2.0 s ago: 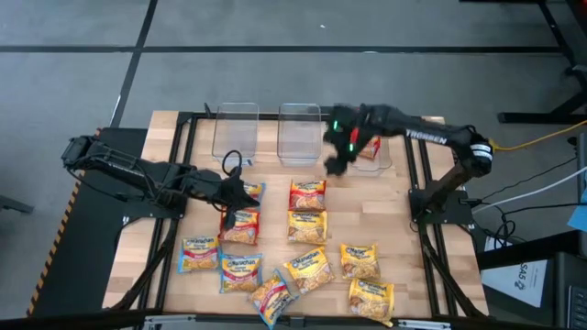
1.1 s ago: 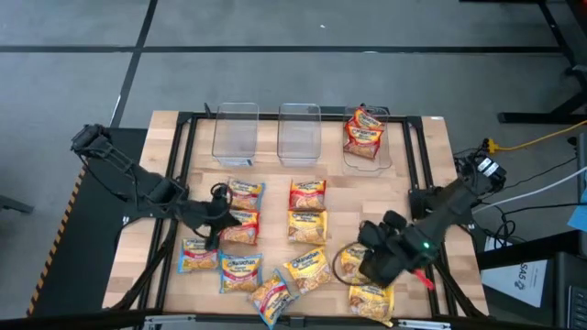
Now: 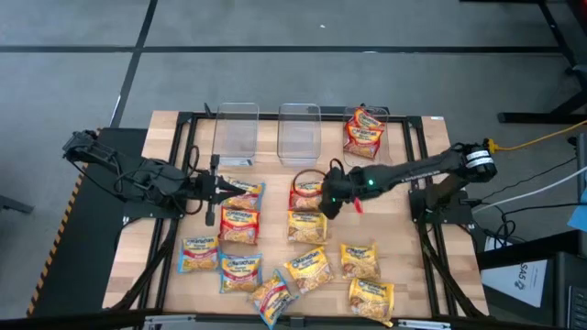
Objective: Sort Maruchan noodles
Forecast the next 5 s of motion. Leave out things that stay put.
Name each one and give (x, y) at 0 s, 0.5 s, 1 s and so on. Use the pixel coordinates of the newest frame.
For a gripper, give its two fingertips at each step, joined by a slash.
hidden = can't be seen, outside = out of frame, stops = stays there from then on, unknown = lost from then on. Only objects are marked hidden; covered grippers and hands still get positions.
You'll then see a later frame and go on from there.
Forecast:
robot's right gripper: (329, 199)/(338, 190) (320, 188)/(329, 182) (320, 201)/(329, 195) (317, 201)/(326, 196) (310, 201)/(318, 197) (314, 201)/(315, 201) (313, 200)/(314, 200) (315, 195)/(315, 195) (311, 199)/(315, 195) (307, 201)/(314, 195) (305, 201)/(313, 195)

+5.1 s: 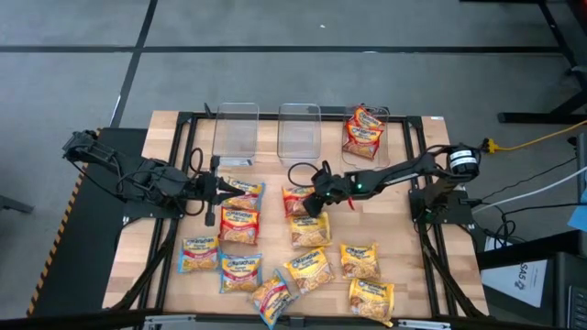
red noodle packet: (300, 201) (299, 201) (300, 199) (302, 195) (319, 167) (354, 136) (360, 135) (361, 138) (360, 148) (361, 155) (361, 155)
robot's right gripper: (305, 202)/(313, 195) (307, 201)/(311, 197) (307, 197)/(307, 197) (308, 192)/(308, 192) (330, 166)/(330, 166) (364, 138)/(364, 138) (375, 135)/(375, 135) (369, 139)/(369, 139) (367, 137)/(369, 137) (364, 134)/(370, 132) (352, 149)/(356, 147)

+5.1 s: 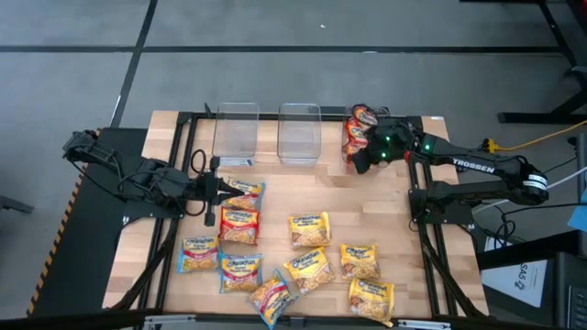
blue noodle packet: (244, 194) (244, 194) (244, 194) (244, 194) (244, 194) (247, 195) (246, 195) (252, 196) (260, 186) (253, 145) (234, 106)
robot's left gripper: (245, 194)/(245, 194) (243, 199)/(243, 199) (229, 218)/(229, 218) (239, 208)/(239, 210) (226, 191)/(231, 197) (229, 195)/(236, 199) (230, 198)/(233, 200) (239, 197)/(239, 197) (256, 188)/(256, 188) (246, 140)/(246, 140) (228, 107)/(228, 107)
robot's right gripper: (347, 159)/(350, 157) (349, 224)/(349, 220) (356, 237)/(356, 231) (357, 240)/(357, 233) stops

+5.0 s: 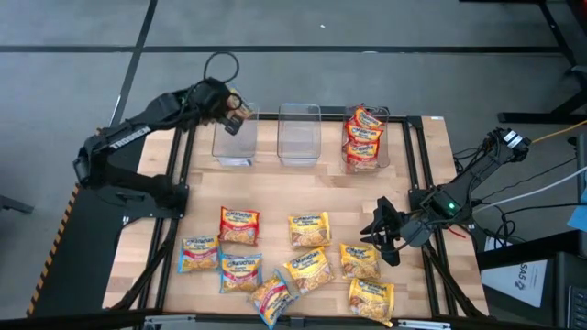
blue noodle packet: (234, 106) (238, 105) (242, 105) (244, 106) (236, 118) stops
robot's left gripper: (228, 107)/(228, 107) (235, 103)/(235, 103) (239, 100)/(239, 101) (235, 99)/(238, 100) (235, 105)/(237, 107) (221, 179)/(223, 181) (193, 218)/(195, 221) (209, 241)/(211, 244) (208, 243)/(209, 247) stops

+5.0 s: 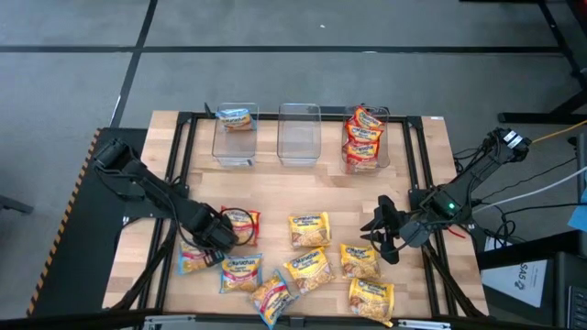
blue noodle packet: (198, 255) (207, 235) hidden hidden hidden hidden (225, 194) (228, 193) (233, 192) (235, 185) (232, 183)
robot's left gripper: (206, 246)/(206, 246) (202, 229)/(202, 229) (208, 217)/(208, 217) (210, 219)/(210, 219) (211, 204)/(211, 204) (213, 189)/(213, 189) (211, 195)/(212, 195) (202, 195)/(207, 201) (221, 197)/(225, 201) (221, 192)/(225, 198) (212, 188)/(216, 193)

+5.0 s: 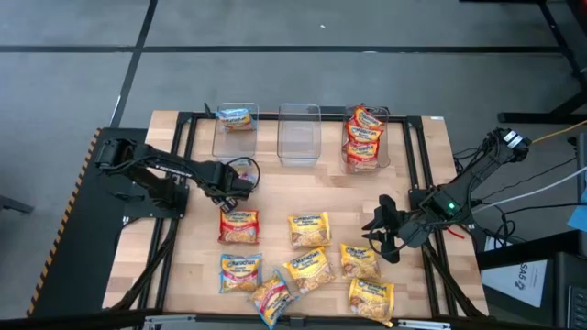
blue noodle packet: (232, 183) (232, 186) (231, 188) (232, 187) (234, 179) (238, 143) (241, 120) (242, 121) (240, 121) (238, 120) (237, 131)
robot's left gripper: (212, 188)/(216, 193) (221, 184)/(224, 189) (220, 189)/(222, 191) (221, 188)/(221, 189) (226, 171)/(226, 171) (222, 127)/(222, 127) (229, 109)/(229, 109) (232, 114)/(232, 114) (226, 111)/(226, 111) stops

